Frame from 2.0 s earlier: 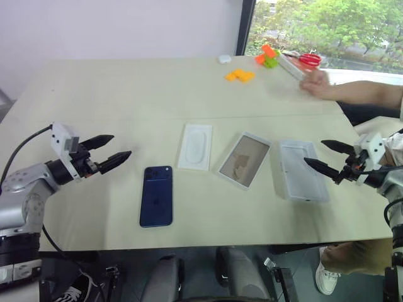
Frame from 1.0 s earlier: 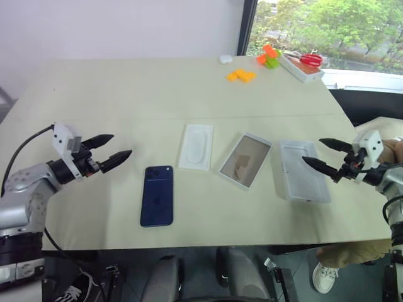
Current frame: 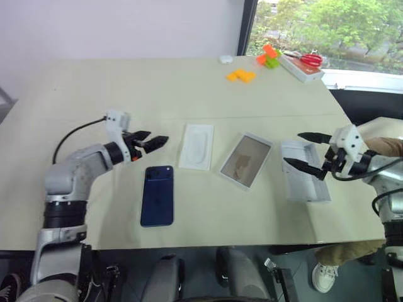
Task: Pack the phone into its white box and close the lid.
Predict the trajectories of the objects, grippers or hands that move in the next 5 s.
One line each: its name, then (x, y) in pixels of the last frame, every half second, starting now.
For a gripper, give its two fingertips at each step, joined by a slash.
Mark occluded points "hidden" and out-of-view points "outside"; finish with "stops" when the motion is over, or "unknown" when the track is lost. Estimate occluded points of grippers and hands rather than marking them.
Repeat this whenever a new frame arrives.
white moulded insert tray: (196, 147) (196, 147) (196, 147) (202, 148) (213, 149) (228, 150) (243, 151) (248, 154) (247, 159) stops
left gripper: (151, 133)/(169, 138) (174, 143)/(189, 143) (188, 147)/(202, 143) (194, 151)/(198, 145) (204, 149)/(205, 144) (219, 146)/(221, 142) (235, 143)/(237, 141) (241, 145)/(246, 143) (242, 150)/(252, 148) (224, 139)/(240, 143) (205, 126)/(220, 137)
right gripper: (297, 135)/(283, 158) (281, 130)/(269, 157) (275, 130)/(264, 158) (275, 130)/(263, 159) (279, 133)/(267, 160) (284, 136)/(272, 163) (289, 138)/(277, 165) (291, 138)/(278, 165) (291, 137)/(278, 164) (277, 141)/(268, 160) (261, 147)/(255, 157)

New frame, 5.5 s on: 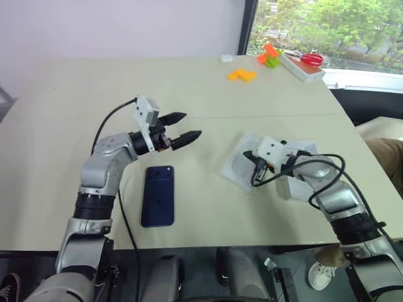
left gripper: (187, 114)/(201, 131) (185, 123)/(198, 142) (182, 134)/(193, 153) (180, 144)/(188, 163) (178, 149)/(185, 174) (178, 148)/(185, 173) (178, 147)/(185, 171) (178, 146)/(186, 170) (178, 146)/(186, 169) (178, 145)/(186, 169) (165, 139)/(175, 160)
right gripper: (245, 152)/(243, 154) (247, 155)/(245, 156) (247, 157)/(244, 159) (246, 159)/(244, 160) (247, 153)/(238, 168) (242, 165)/(232, 186) (239, 174)/(232, 192) (240, 176)/(236, 185) (244, 173)/(243, 188) (246, 168)/(247, 192) (235, 157)/(235, 165)

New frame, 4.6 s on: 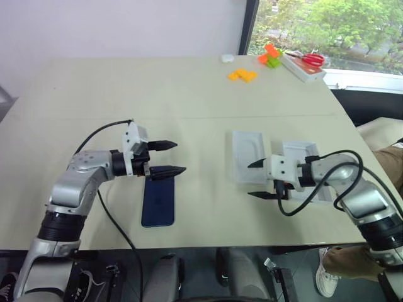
dark blue phone: (157, 196) (157, 196) (157, 196) (157, 196) (157, 196) (157, 196) (157, 196) (158, 197) (160, 196) (156, 185) (152, 176)
left gripper: (178, 145)/(186, 169) (160, 137)/(171, 157) (137, 157)/(147, 165) (140, 187)/(145, 185) (140, 194)/(150, 191) (145, 194)/(161, 190) (152, 194)/(170, 189) (154, 194)/(165, 190) (157, 196)/(160, 194) (153, 185)/(156, 184) (150, 176)/(153, 174)
right gripper: (247, 167)/(247, 193) (231, 153)/(230, 155) (210, 166)/(209, 168) (195, 182)/(194, 184) (184, 188)/(183, 190) (177, 188)/(176, 190) (173, 188)/(171, 190) (173, 187)/(172, 189) (174, 187)/(173, 189) (182, 166)/(178, 183) (199, 151)/(194, 179)

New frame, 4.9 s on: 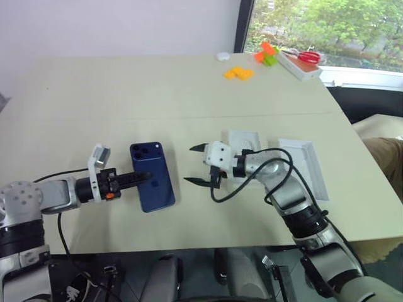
white moulded insert tray: (247, 157) (247, 157) (247, 157) (247, 157) (232, 161) (216, 164) (213, 166) stops
white box base with brown interior: (247, 158) (247, 158) (247, 158) (247, 158) (232, 161) (216, 165) (213, 167) stops
dark blue phone: (152, 177) (152, 172) (155, 168) (156, 171) (156, 163) (156, 157) (159, 155) (164, 154) (185, 154) (192, 156) (201, 160)
left gripper: (150, 177)/(153, 175) (150, 172)/(153, 171) (153, 168)/(156, 166) (154, 171)/(157, 169) (154, 163)/(157, 162) (154, 158)/(157, 156) (157, 156)/(160, 154) (163, 154)/(166, 152) (182, 154)/(185, 153) (189, 156)/(192, 154) (199, 161)/(202, 159)
right gripper: (189, 149)/(183, 178) (241, 158)/(237, 185) (246, 171)/(245, 195) (246, 176)/(245, 184) (229, 180)/(228, 189) (212, 184)/(211, 193) (216, 174)/(214, 187) (234, 147)/(230, 165) (252, 141)/(247, 163) (254, 140)/(248, 170) (250, 143)/(244, 172)

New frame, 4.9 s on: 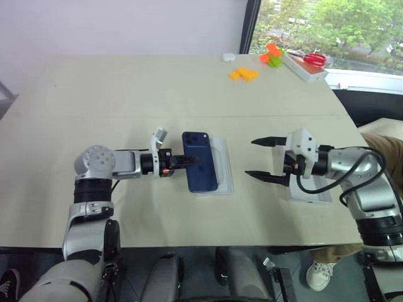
dark blue phone: (200, 162) (207, 158) (209, 163) (211, 164) stops
left gripper: (197, 162)/(200, 160) (203, 157)/(206, 155) (204, 157)/(208, 155) (200, 160)/(210, 152) (195, 154)/(206, 147) (195, 148)/(200, 146) (202, 160)/(204, 158) (201, 162)/(204, 162) (186, 148)/(197, 153) (178, 140)/(190, 151) (177, 137)/(188, 153)
right gripper: (251, 142)/(244, 172) (248, 144)/(242, 173) (248, 144)/(242, 172) (249, 144)/(242, 172) (248, 143)/(241, 172) (231, 152)/(229, 159) (222, 168)/(220, 170) (221, 169)/(219, 174) (233, 145)/(224, 169) (245, 140)/(232, 164) (252, 137)/(245, 151)

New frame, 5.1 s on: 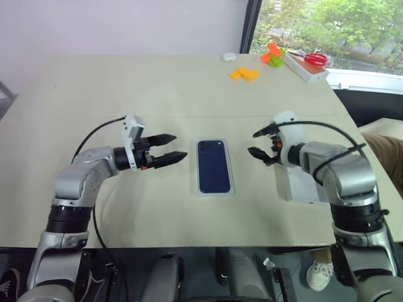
white box lid: (305, 171) (305, 171) (305, 171) (305, 171) (303, 172) (302, 169) (280, 147) (240, 119) (204, 111) (196, 137) (188, 145)
left gripper: (177, 137)/(188, 154) (178, 137)/(189, 153) (180, 137)/(191, 152) (182, 136)/(193, 152) (183, 135)/(194, 150) (183, 135)/(194, 150) (183, 134)/(194, 148) (175, 127)/(187, 141) (169, 125)/(181, 139) (167, 122)/(179, 135) (169, 137)/(171, 139)
right gripper: (253, 136)/(247, 148) (275, 149)/(271, 148) (287, 163)/(275, 164) (290, 169)/(273, 169) (285, 170)/(276, 170) (281, 166)/(275, 165) (264, 145)/(259, 146) (234, 116)/(230, 114) (205, 103)/(201, 98) (200, 128)/(196, 123) (193, 135)/(189, 131)

